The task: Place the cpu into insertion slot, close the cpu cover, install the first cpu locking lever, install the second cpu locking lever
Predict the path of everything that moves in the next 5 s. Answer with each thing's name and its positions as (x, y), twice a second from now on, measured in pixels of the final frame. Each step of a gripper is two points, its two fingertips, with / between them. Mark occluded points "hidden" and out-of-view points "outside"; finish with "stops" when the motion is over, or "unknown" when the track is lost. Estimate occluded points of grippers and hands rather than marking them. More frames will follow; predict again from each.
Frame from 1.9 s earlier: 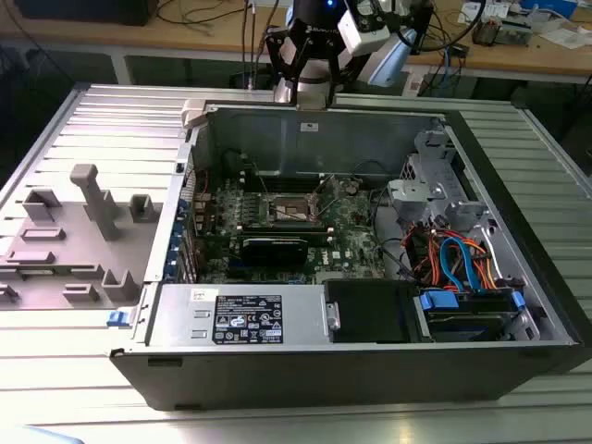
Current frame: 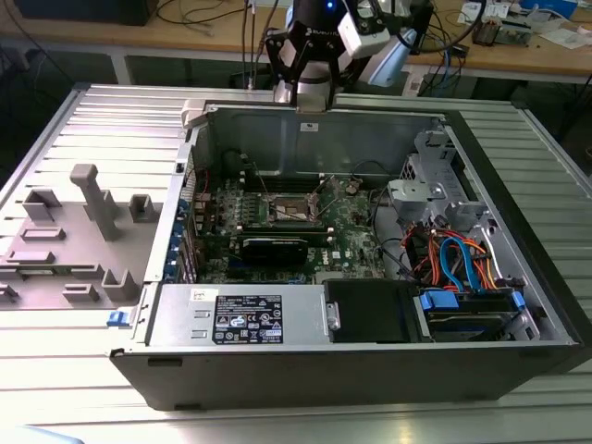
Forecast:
silver CPU chip: (311, 104) (310, 107) (309, 110) (308, 113) (308, 114) (308, 115) (308, 116) (308, 116) (308, 117) (307, 120) (307, 123)
gripper: (325, 107)/(295, 105) (325, 111)/(295, 109) (324, 114)/(294, 112) (323, 116)/(293, 114) (322, 118)/(292, 116) (322, 119)/(292, 117) (322, 119)/(292, 117) (322, 119)/(292, 117) (322, 120)/(292, 118) (321, 124)/(292, 122) (321, 126)/(291, 125)

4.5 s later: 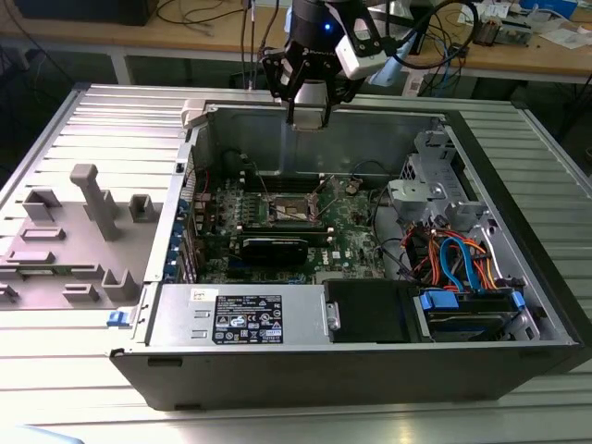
silver CPU chip: (307, 120) (307, 123) (307, 125) (306, 128) (306, 130) stops
gripper: (321, 124)/(292, 122) (321, 126)/(291, 125) (321, 131)/(291, 129) (321, 133)/(291, 132) stops

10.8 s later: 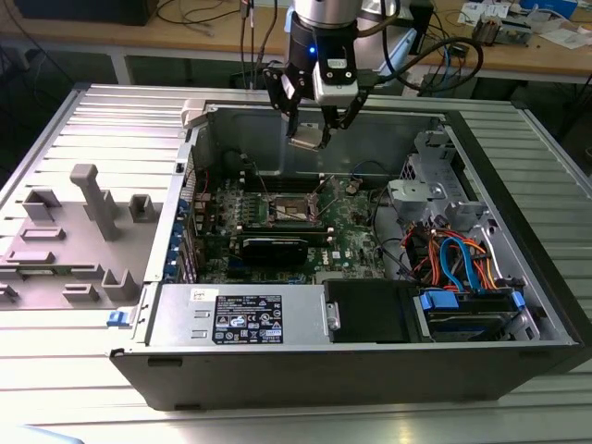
silver CPU chip: (308, 138) (308, 139) (308, 141) (309, 144) (309, 147) (309, 149) (310, 152) (310, 154) stops
gripper: (322, 145)/(294, 136) (322, 147)/(295, 137) (322, 149)/(296, 138) (322, 152)/(297, 140) (322, 156)/(299, 143) (321, 159)/(300, 144) (321, 161)/(301, 146) (320, 164)/(303, 147) stops

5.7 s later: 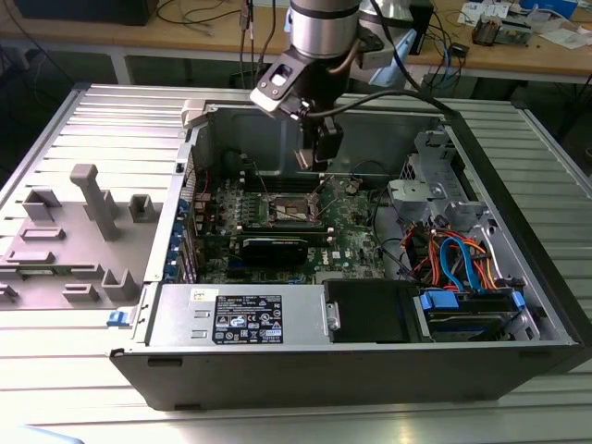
silver CPU chip: (311, 159) (311, 160) (311, 160) (308, 161) (304, 163) (302, 167) (300, 170) (298, 173) stops
gripper: (318, 170)/(309, 151) (317, 171)/(311, 152) (316, 171)/(312, 152) (314, 172)/(310, 153) (308, 176)/(304, 157) (306, 180)/(303, 161) (303, 183)/(301, 164) (301, 185)/(299, 166) stops

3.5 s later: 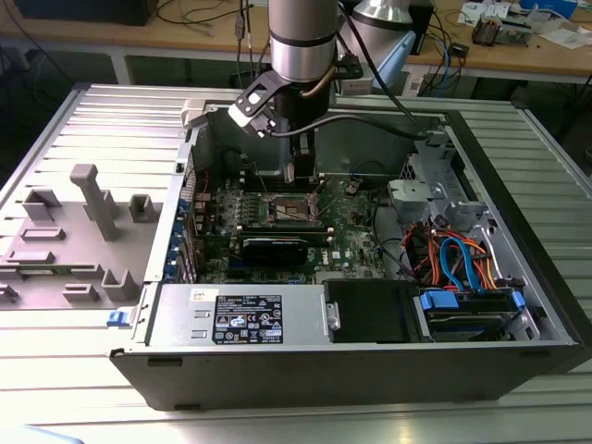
silver CPU chip: (298, 173) (297, 174) (296, 175) (296, 176) (295, 178) (295, 179) (294, 181) stops

